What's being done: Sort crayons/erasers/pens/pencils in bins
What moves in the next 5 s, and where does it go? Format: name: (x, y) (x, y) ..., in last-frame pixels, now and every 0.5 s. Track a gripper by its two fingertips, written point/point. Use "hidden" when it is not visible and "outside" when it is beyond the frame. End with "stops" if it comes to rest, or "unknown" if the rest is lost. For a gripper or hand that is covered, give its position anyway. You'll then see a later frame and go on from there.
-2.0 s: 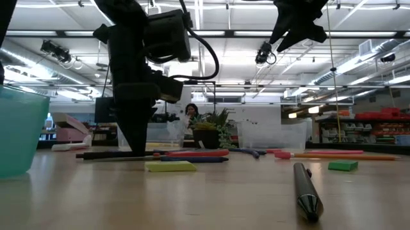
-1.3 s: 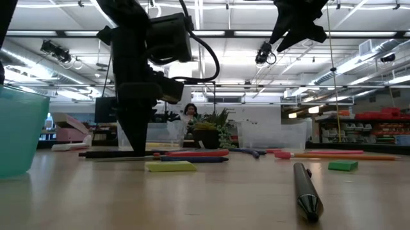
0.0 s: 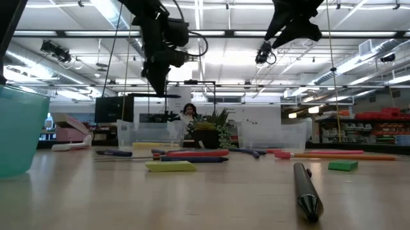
black pen: (154, 96) (151, 100) (152, 109) hidden hidden hidden hidden hidden hidden hidden hidden
robot's left gripper: (160, 97)/(161, 97) (157, 103)/(158, 102) (157, 108)/(160, 108) (174, 74)/(177, 71) (179, 48)/(182, 41) outside (274, 41)/(289, 27) (267, 87)/(275, 82) (268, 113)/(295, 98) (259, 139)/(296, 124) (275, 148)/(312, 132)
robot's right gripper: (265, 40)/(272, 48) (257, 36)/(263, 43) (257, 40)/(265, 47) (256, 37)/(264, 46) outside/(294, 13) outside outside outside outside outside outside

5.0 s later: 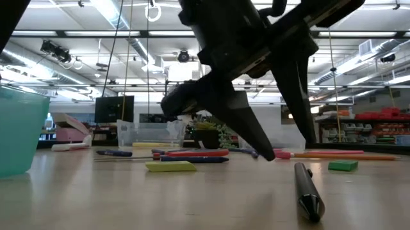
black retractable pen: (308, 191) (329, 195) (330, 195) (330, 195) (330, 195) (304, 193) (229, 180) (179, 170) (164, 167) stops
robot's left gripper: (275, 148)/(312, 132) (295, 176)/(341, 160) (250, 190)/(287, 185) (302, 112)/(330, 105) (331, 105)/(366, 91) (327, 187)/(368, 183) (268, 183)/(289, 183) (199, 131)/(201, 130) (207, 107)/(207, 103) (144, 19)/(143, 10) outside
robot's right gripper: outside outside outside outside outside outside outside outside outside outside (230, 3)/(230, 24)

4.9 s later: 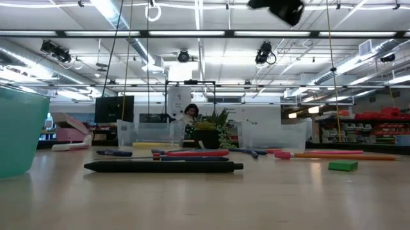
black retractable pen: (164, 167) (164, 167) (164, 167) (164, 167) (164, 167) (167, 167) (166, 167) (156, 49) (165, 60) (165, 74) (160, 89)
robot's right gripper: outside/(247, 9) (192, 75)/(195, 85) (205, 113)/(209, 124) (215, 150)/(216, 152) (227, 166)/(226, 164) (222, 167)/(221, 165) (223, 167)/(223, 166) (190, 56)/(192, 61) (177, 69)/(180, 72) (162, 67)/(165, 69) (170, 94)/(173, 95)

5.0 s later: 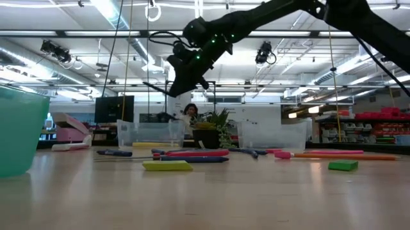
robot's right gripper: (170, 94)/(173, 95) (172, 97)/(175, 98) (170, 98)/(172, 99) (169, 96)/(174, 98) (166, 82)/(172, 86) (184, 75)/(190, 81) (208, 56)/(218, 64) (243, 93)/(259, 98) (240, 121)/(256, 123) (244, 136)/(261, 138) (244, 145)/(261, 147)

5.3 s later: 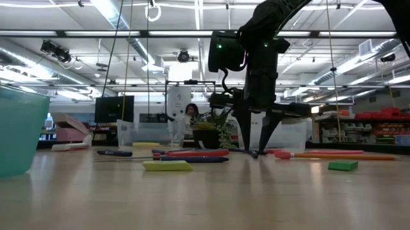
blue crayon: (254, 153) (250, 154) (256, 154) (259, 154) (251, 129) (244, 105) (254, 104) (259, 114) hidden hidden hidden
robot's right gripper: (246, 150)/(259, 152) (245, 152)/(257, 154) (251, 156)/(261, 157) (256, 156)/(259, 156) (226, 124)/(228, 125) (235, 97)/(237, 97) (253, 105)/(255, 105) (258, 114)/(260, 114) (252, 113)/(258, 114) (230, 103)/(234, 105) (225, 124)/(230, 126)

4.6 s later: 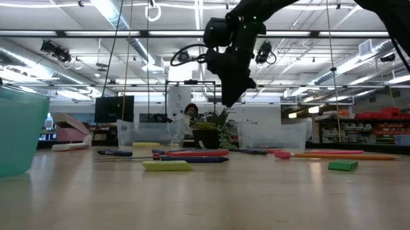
dark purple crayon: (238, 150) (238, 150) (238, 150) (238, 150) (238, 150) (239, 150) (238, 145) (234, 119) (251, 109) hidden hidden
robot's right gripper: (224, 105)/(228, 107) (228, 129)/(233, 131) (232, 139)/(238, 139) (234, 141)/(239, 141) (233, 148)/(239, 148) (238, 153)/(243, 152) (239, 153)/(240, 153) (231, 118)/(232, 118) (251, 110)/(252, 110) (256, 111)/(260, 112) (248, 108)/(254, 110)

